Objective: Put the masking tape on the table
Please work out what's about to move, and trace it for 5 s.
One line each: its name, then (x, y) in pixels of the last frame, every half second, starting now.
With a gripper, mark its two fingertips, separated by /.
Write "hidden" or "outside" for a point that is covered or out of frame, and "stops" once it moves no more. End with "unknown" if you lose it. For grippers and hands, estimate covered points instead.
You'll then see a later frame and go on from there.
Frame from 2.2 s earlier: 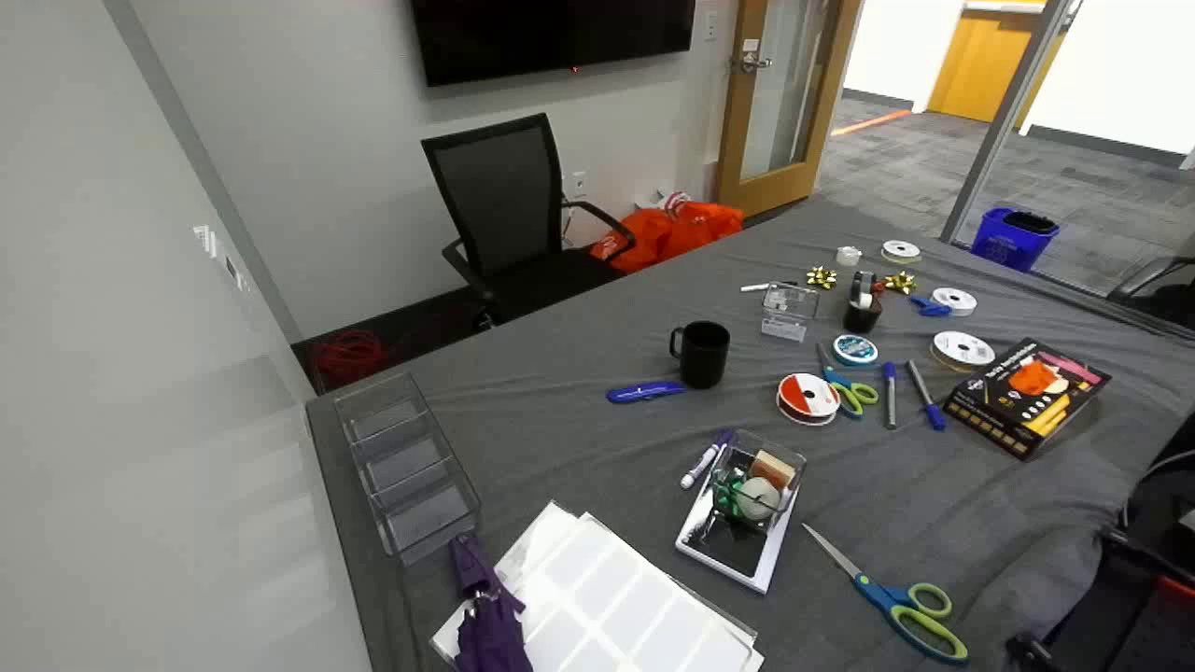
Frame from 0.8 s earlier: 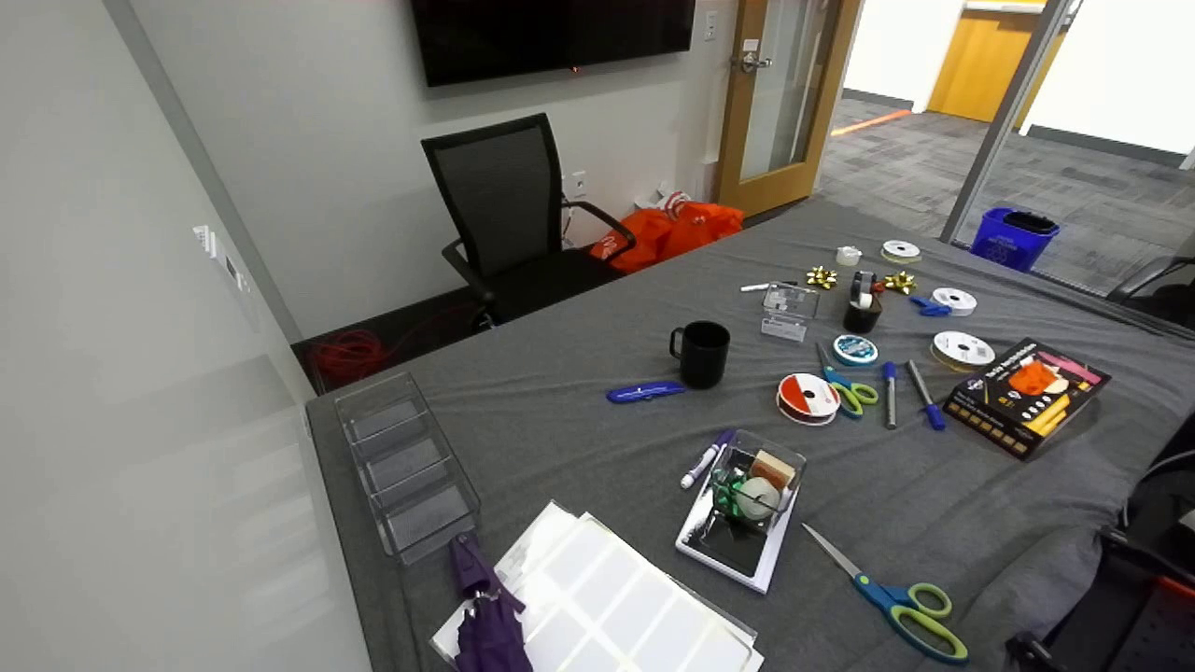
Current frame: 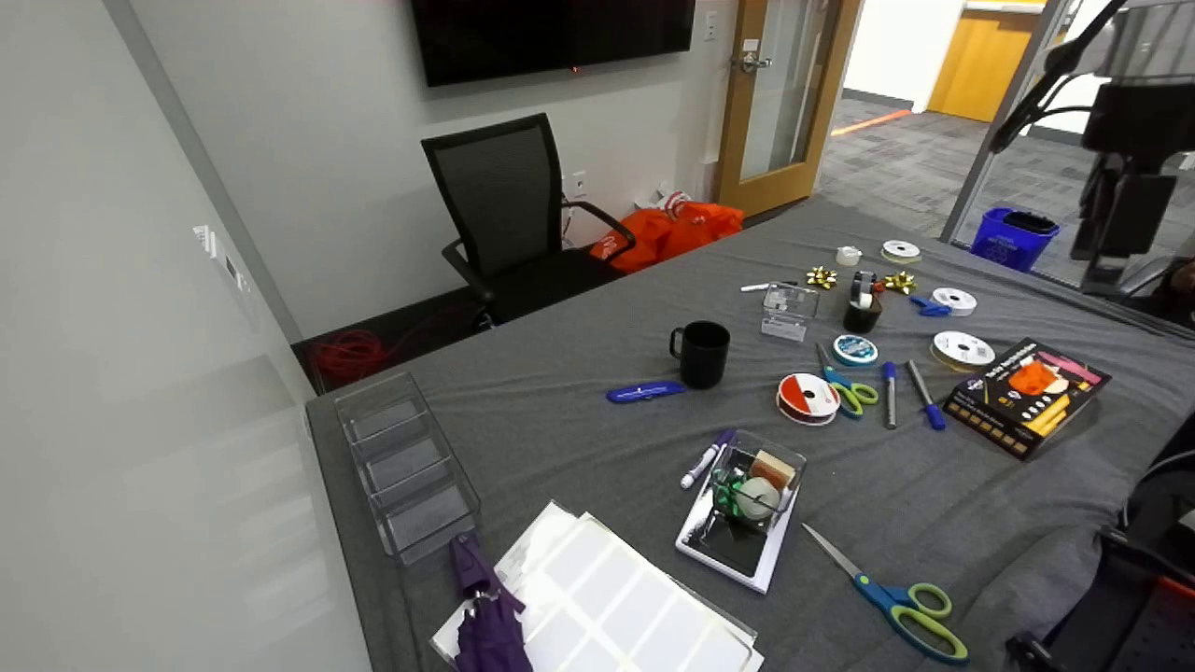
gripper: (1082, 255)/(1095, 287) (1069, 264)/(1091, 306) (1070, 262)/(1092, 304) (1004, 285)/(1021, 322) (894, 341)/(917, 377) (843, 342)/(869, 379) (834, 344)/(859, 381) (762, 395)/(779, 436) (746, 423)/(768, 466) (751, 447)/(763, 469) (761, 460)/(770, 474)

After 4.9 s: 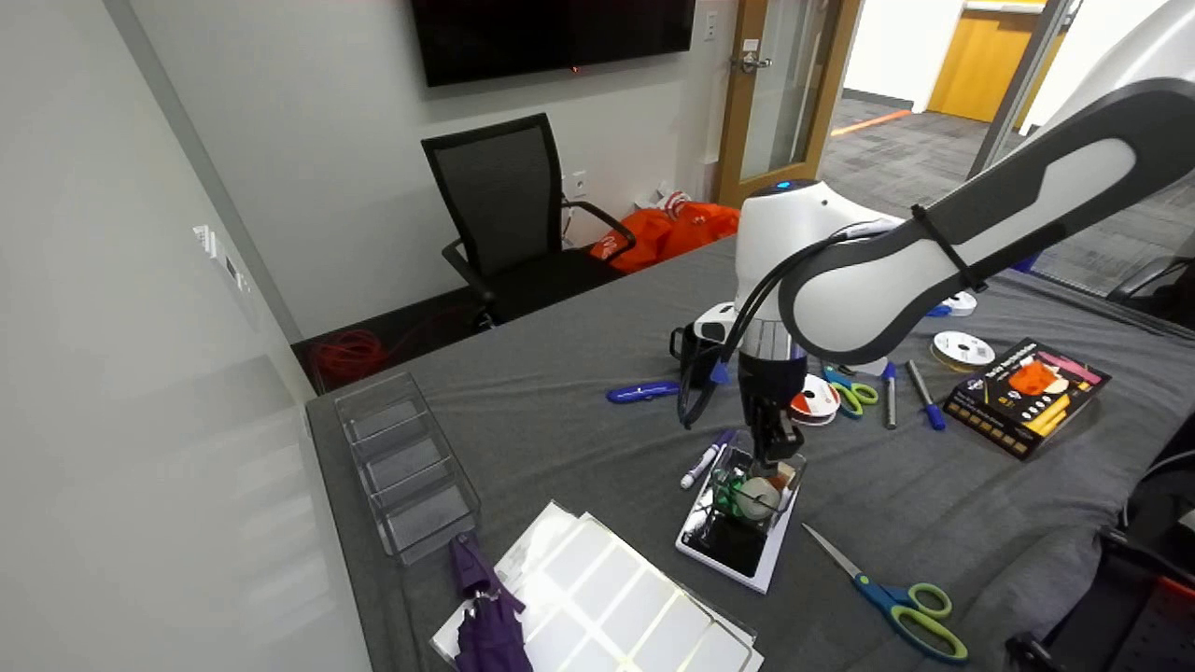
roll of masking tape: (756, 498) (756, 498) (756, 498) (756, 498) (756, 498) (749, 484) (740, 444) (741, 393) (741, 342) (758, 357) (762, 363)
gripper: (760, 460)/(766, 470) (764, 461)/(775, 478) (755, 459)/(773, 486) (747, 476)/(761, 498) (751, 486)/(761, 501) (747, 483)/(754, 493) (732, 433)/(739, 443) (723, 369)/(727, 379) (741, 332)/(741, 343) (758, 351)/(758, 361) (763, 355)/(762, 383)

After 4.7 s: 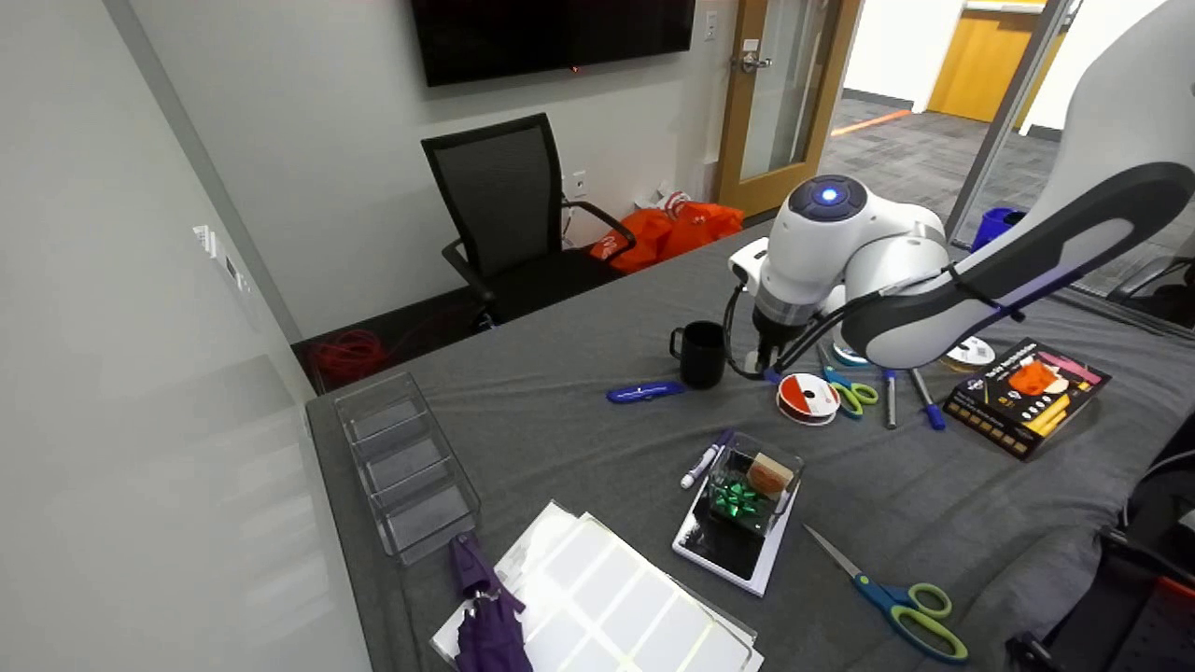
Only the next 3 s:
roll of masking tape: (762, 362) (763, 363) (764, 367) (763, 393) (762, 429) stops
gripper: (760, 357)/(760, 368) (764, 351)/(762, 387) (763, 357)/(762, 404) (760, 383)/(762, 429) (754, 415)/(761, 456) (748, 410)/(754, 449) (748, 381)/(753, 421)

